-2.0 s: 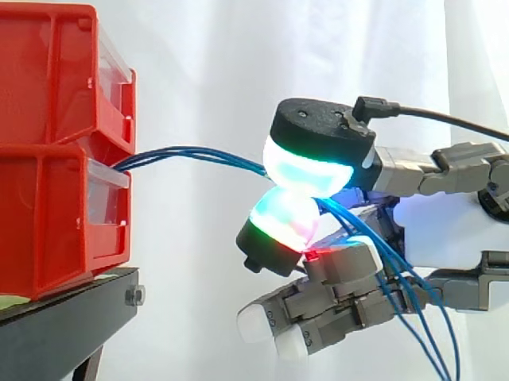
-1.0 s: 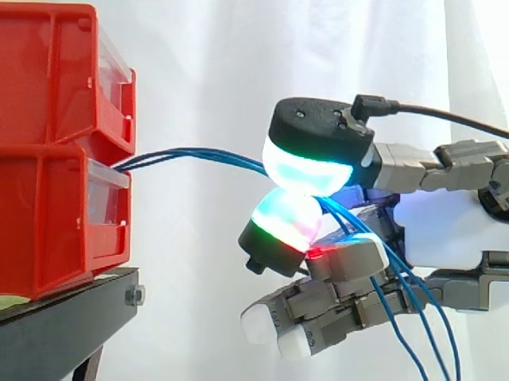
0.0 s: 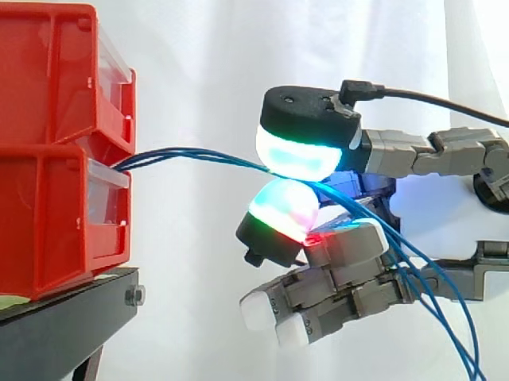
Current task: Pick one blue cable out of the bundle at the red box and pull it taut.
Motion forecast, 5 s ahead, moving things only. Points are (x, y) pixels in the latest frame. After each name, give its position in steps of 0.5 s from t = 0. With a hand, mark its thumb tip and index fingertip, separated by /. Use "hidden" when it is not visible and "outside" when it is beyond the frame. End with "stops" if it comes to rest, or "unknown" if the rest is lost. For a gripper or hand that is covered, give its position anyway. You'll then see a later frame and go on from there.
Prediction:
blue cable: (334, 194) (337, 177) (339, 173) (340, 168) (343, 158) (349, 159) (355, 153) (340, 158) (329, 163) (313, 169) (304, 173)
blue cable with tape tag: (326, 194) (327, 176) (321, 175) (315, 174) (254, 186) (263, 188) (224, 215) (160, 256) (144, 264) stops
blue cable: (332, 196) (330, 176) (324, 175) (318, 174) (310, 163) (309, 159) (221, 224) (164, 258) (153, 262) stops
robot hand with glowing fingertips: (285, 164)/(292, 192) (280, 146)/(290, 174) (285, 149)/(286, 168) (289, 152)/(282, 163) (303, 193)/(273, 153) (303, 161)/(275, 150) (290, 140)/(280, 151) (288, 139)/(280, 153) (284, 134)/(278, 156) (284, 131)/(269, 161) (281, 140)/(264, 164)

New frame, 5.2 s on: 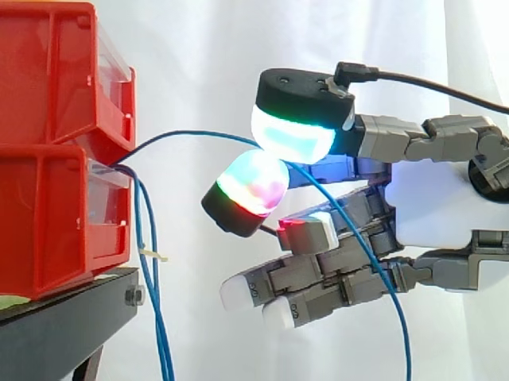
blue cable: (302, 173) (303, 179) (304, 185) (308, 191) (312, 198) (302, 192) (303, 189) (318, 198) (327, 207) (331, 214) (321, 208)
blue cable: (155, 262) (155, 262) (154, 262) (154, 262) (154, 262) (154, 262) (154, 262) (152, 262) (149, 262) (143, 263) (144, 263)
robot hand with glowing fingertips: (279, 147)/(264, 164) (280, 157)/(265, 170) (281, 165)/(267, 177) (280, 167)/(269, 183) (280, 169)/(271, 189) (285, 167)/(271, 189) (280, 161)/(273, 187) (278, 164)/(275, 190) (281, 172)/(275, 191) (285, 182)/(276, 191) (287, 179)/(276, 191)

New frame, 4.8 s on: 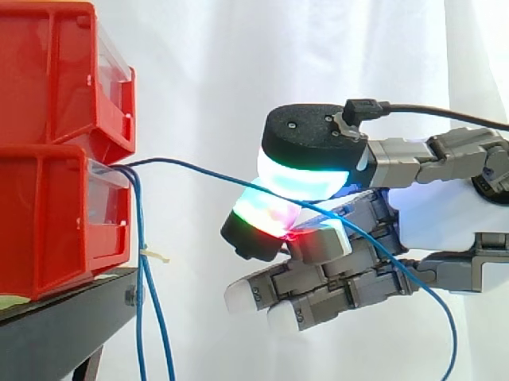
blue cable: (329, 214) (309, 198) (310, 199) (305, 215) (299, 231) (297, 251) stops
blue cable with tape tag: (146, 264) (143, 264) (142, 264) (142, 264) (142, 264) (140, 265) (135, 265) stops
blue cable: (141, 264) (149, 263) stops
robot hand with glowing fingertips: (286, 185)/(276, 190) (288, 170)/(277, 191) (288, 169)/(277, 191) (306, 206)/(294, 220) (325, 242)/(312, 249) (346, 283)/(334, 282) stops

